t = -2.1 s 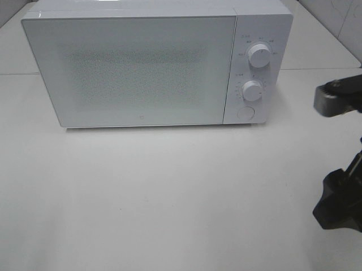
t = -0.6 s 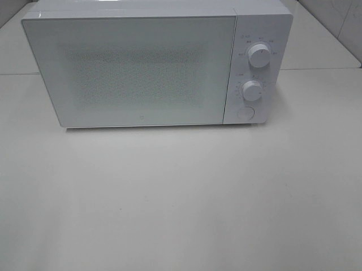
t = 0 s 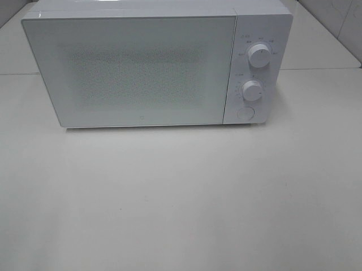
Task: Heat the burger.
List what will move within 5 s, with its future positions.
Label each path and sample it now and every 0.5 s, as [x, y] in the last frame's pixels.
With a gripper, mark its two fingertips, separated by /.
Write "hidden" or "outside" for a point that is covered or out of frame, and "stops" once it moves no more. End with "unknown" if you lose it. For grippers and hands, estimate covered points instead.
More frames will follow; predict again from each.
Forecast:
right gripper: outside outside outside outside [344, 95]/[346, 91] [321, 122]/[323, 118] [290, 133]/[291, 128] [264, 130]/[266, 126] [247, 122]/[250, 118] [243, 117]/[245, 113] [242, 114]/[245, 111]

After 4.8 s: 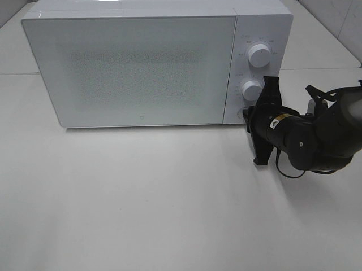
white microwave door: [135, 72] [135, 72] [135, 72] [131, 85] [110, 115] [87, 131] stops
right gripper: [243, 114]/[245, 111] [241, 115]/[244, 112] [242, 113]/[244, 110] [240, 113]/[243, 110] [240, 113]/[243, 110] [245, 113]/[248, 109] [254, 106]/[256, 88] [264, 99]/[264, 67] [275, 96]/[274, 54] [292, 108]/[288, 74] [310, 121]/[303, 95]

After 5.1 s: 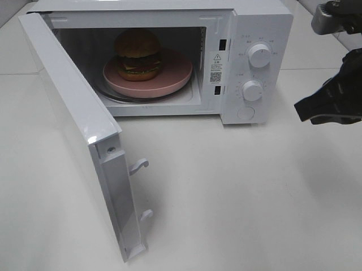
pink plate: [148, 73] [148, 73] [148, 73] [148, 73] [148, 73] [148, 73] [148, 73] [148, 73] [148, 73] [149, 75] [154, 80]
burger: [138, 55] [138, 55] [138, 55] [138, 55] [138, 55] [138, 55] [138, 55] [138, 55] [138, 55] [140, 56] [142, 61]
right gripper: [312, 121]/[305, 102] [307, 114]/[309, 104] [303, 118]/[304, 115] [295, 150]/[296, 148] [254, 136]/[252, 120] [212, 122]/[208, 93] [175, 111]/[169, 71] [158, 108]/[155, 72] [149, 102]/[148, 75] [148, 98]/[147, 83] [152, 99]/[152, 92]

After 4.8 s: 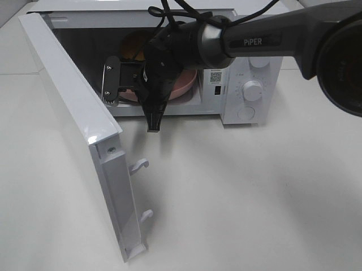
white microwave door: [87, 131] [87, 131] [87, 131] [87, 131] [85, 132] [75, 136] stops
pink plate: [152, 78] [156, 84] [155, 89] [154, 99] [163, 109] [183, 122] [205, 125] [240, 128] [296, 123] [348, 116] [361, 113]
burger: [142, 58] [143, 66] [141, 73] [138, 81] [145, 90] [165, 102] [189, 101] [226, 98] [284, 91] [341, 85] [361, 85]
right gripper: [150, 97]/[150, 90] [155, 102]/[155, 95] [157, 107]/[157, 100] [159, 116]/[159, 110] [172, 126]/[172, 119] [200, 139]/[200, 132] [229, 144]/[229, 137] [270, 147]/[270, 139] [322, 143]/[322, 135] [361, 138]/[361, 131] outside

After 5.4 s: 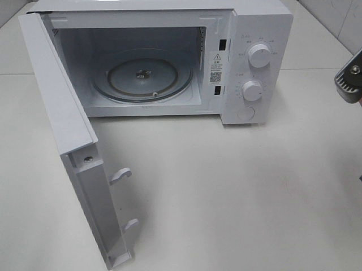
pink plate: [361, 113] [361, 121] hidden hidden hidden hidden [361, 195] stops
right gripper: outside outside outside outside outside outside [310, 154]/[309, 121] [314, 149]/[330, 117] outside outside outside

